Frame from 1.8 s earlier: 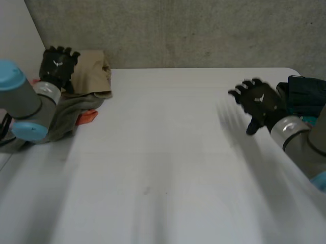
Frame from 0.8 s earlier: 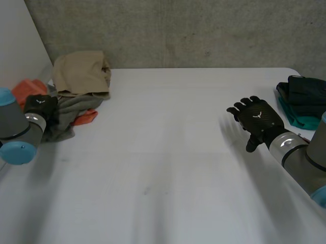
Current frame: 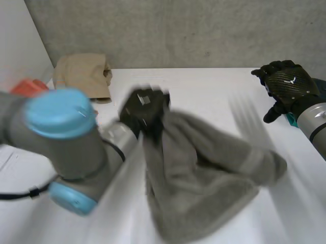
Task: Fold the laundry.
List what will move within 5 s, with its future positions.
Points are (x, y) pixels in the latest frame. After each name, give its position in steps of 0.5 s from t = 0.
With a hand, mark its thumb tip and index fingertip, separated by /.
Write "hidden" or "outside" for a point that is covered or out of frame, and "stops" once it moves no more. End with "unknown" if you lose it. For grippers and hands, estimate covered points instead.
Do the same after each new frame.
grey towel: (204, 173) (199, 124) (195, 75) (192, 52) (197, 136) (198, 152) (188, 143) (178, 135) (174, 132) (170, 129) (168, 128)
left robot hand: (155, 141)/(168, 97) (148, 114)/(158, 75) (141, 86)/(149, 53) (134, 76)/(141, 46) (132, 140)/(143, 96) (118, 148)/(128, 118) (113, 114)/(122, 94) (106, 97)/(115, 75) (102, 118)/(110, 89) (98, 138)/(106, 104) (88, 160)/(98, 129)
right robot hand: (265, 120)/(252, 73) (264, 97)/(253, 59) (264, 74)/(254, 44) (263, 68)/(251, 43) (262, 133)/(237, 95) (251, 150)/(227, 112) (228, 151)/(206, 115) (223, 147)/(204, 114) (237, 149)/(220, 122) (251, 151)/(237, 130) (256, 151)/(243, 134)

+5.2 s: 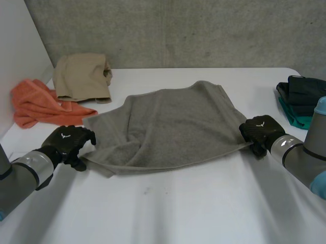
grey towel: (168, 128) (173, 122) (191, 111) (191, 126) (191, 141) (191, 157) (191, 139) (191, 135) (189, 138) (187, 141) (191, 144)
left robot hand: (83, 169)/(94, 142) (78, 131)/(82, 118) (53, 90)/(57, 76) (58, 124)/(67, 106) (62, 158)/(77, 136) (66, 192)/(88, 165) (100, 129)/(111, 98) (104, 126)/(116, 81) (117, 127)/(129, 80) (129, 127)/(143, 78) (141, 132)/(157, 81)
right robot hand: (256, 151)/(243, 135) (262, 132)/(257, 116) (309, 77)/(296, 65) (309, 109)/(293, 94) (308, 140)/(289, 123) (308, 171)/(285, 152) (269, 116)/(258, 93) (281, 143)/(267, 112) (258, 152)/(243, 117) (236, 160)/(218, 122) (235, 161)/(218, 130)

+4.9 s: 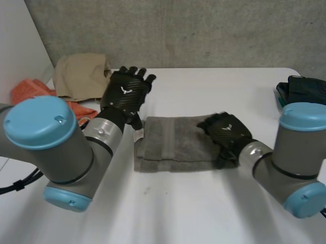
grey towel: (186, 144) (185, 146) (178, 148) (178, 148) (177, 148) (177, 141) (184, 104) (257, 99) (315, 95) stops
left robot hand: (139, 128)/(154, 77) (138, 131)/(153, 79) (153, 148)/(162, 100) (161, 149)/(172, 102) (168, 145)/(192, 93) (181, 147)/(218, 92) (182, 134)/(216, 75) (187, 127)/(220, 66) (194, 121)/(226, 57) (159, 51)/(185, 21) (93, 68)/(103, 45)
right robot hand: (219, 167)/(199, 126) (208, 168)/(182, 139) (194, 165)/(170, 127) (212, 146)/(193, 107) (208, 158)/(189, 112) (196, 172)/(182, 122) (198, 118)/(186, 86) outside outside outside (242, 142)/(216, 103)

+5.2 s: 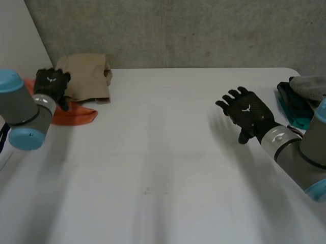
orange towel: (47, 106) (50, 98) (75, 81) (142, 141) (155, 152) (149, 131) (142, 105) (134, 79) (144, 79) (159, 86) (176, 101)
left robot hand: (67, 109)/(69, 75) (58, 104)/(62, 78) (82, 52)/(87, 25) (169, 116)/(184, 61) (148, 162)/(166, 115) outside outside outside outside outside (65, 81)/(63, 69)
right robot hand: (242, 142)/(216, 103) (244, 145)/(219, 106) (250, 141)/(226, 101) (265, 136)/(245, 94) (258, 168)/(236, 123) (234, 166)/(216, 130) (206, 153)/(194, 129) (179, 140)/(171, 127) (195, 115)/(188, 102) (222, 88)/(214, 70) (237, 70)/(227, 47)

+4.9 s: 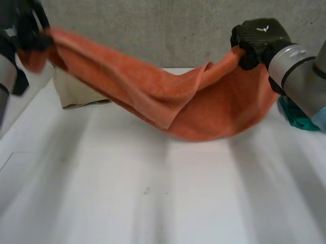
orange towel: (171, 91) (160, 138) (160, 138) (160, 138) (160, 138) (161, 138) (162, 138) (163, 138) (177, 112) (187, 123) (183, 122)
left robot hand: (50, 42)/(48, 28) (92, 124)/(88, 89) (146, 175)/(158, 139) (145, 169)/(157, 137) (145, 168)/(156, 136) (146, 168)/(158, 135) (149, 161)/(161, 131) (151, 154)/(164, 127) (131, 115)/(138, 92) (114, 111)/(121, 93) (116, 121)/(122, 101)
right robot hand: (243, 66)/(234, 45) (199, 166)/(179, 125) (232, 167)/(210, 123) (235, 170)/(214, 126) (237, 172)/(217, 128) (236, 169)/(216, 126) (234, 161)/(214, 120) (231, 153)/(213, 114) (249, 106)/(236, 82) (264, 97)/(251, 79) (254, 112)/(242, 96)

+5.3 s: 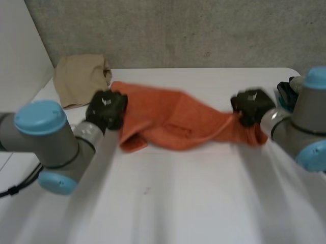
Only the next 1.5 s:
orange towel: (178, 118) (174, 128) (180, 120) (194, 98)
left robot hand: (119, 127)/(125, 104) (108, 166)/(112, 141) (100, 137)/(103, 116) (68, 73)/(67, 60)
right robot hand: (244, 124)/(234, 108) (248, 149)/(236, 132) (263, 133)/(251, 117) (303, 83)/(292, 72)

